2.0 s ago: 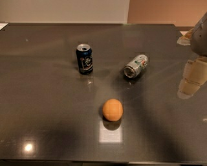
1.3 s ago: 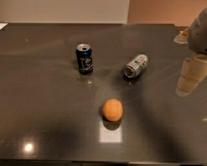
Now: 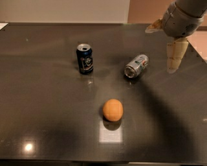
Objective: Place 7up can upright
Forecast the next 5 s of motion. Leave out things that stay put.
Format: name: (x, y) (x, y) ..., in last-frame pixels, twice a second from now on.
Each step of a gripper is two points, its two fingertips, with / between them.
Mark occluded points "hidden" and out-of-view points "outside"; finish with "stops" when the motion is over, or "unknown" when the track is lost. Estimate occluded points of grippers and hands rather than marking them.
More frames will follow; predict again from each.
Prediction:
silver 7up can: (136, 66) (136, 66) (136, 66) (136, 66) (136, 66) (136, 66) (136, 66) (136, 66) (136, 64) (136, 61) (136, 57)
robot gripper: (146, 31)/(171, 72) (139, 33)/(167, 69) (134, 37)/(165, 67) (131, 41)/(165, 67) (128, 44)/(163, 67) (125, 47)/(161, 68) (125, 51)/(155, 69) (129, 59)/(145, 67) (131, 58)/(145, 65) (131, 53)/(147, 62) (130, 49)/(147, 58)

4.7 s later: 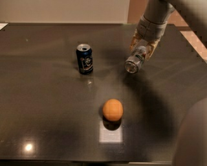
silver 7up can: (136, 59) (136, 56) (136, 54) (133, 51) (129, 48) (130, 47) (130, 47) (130, 49) (129, 52) stops
robot gripper: (131, 51)/(147, 60) (129, 49)/(147, 57) (127, 46)/(146, 54) (125, 44)/(143, 50) (122, 40)/(139, 47) (122, 41)/(140, 46) (123, 43)/(136, 44) (123, 46)/(132, 42) (122, 49)/(129, 41) (123, 51)/(129, 44) (123, 52)/(129, 45)

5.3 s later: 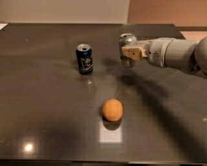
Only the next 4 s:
silver 7up can: (128, 50) (130, 51) (132, 53) (133, 54) (135, 54) (136, 55) (137, 57) (136, 59) (136, 61)
robot gripper: (123, 51)/(129, 44) (125, 51)/(131, 44) (127, 53)/(133, 46) (128, 55)/(135, 48) (130, 56)/(136, 48) (131, 57)/(138, 49) (133, 58)/(139, 51) (130, 61)/(142, 52) (125, 65)/(155, 51)

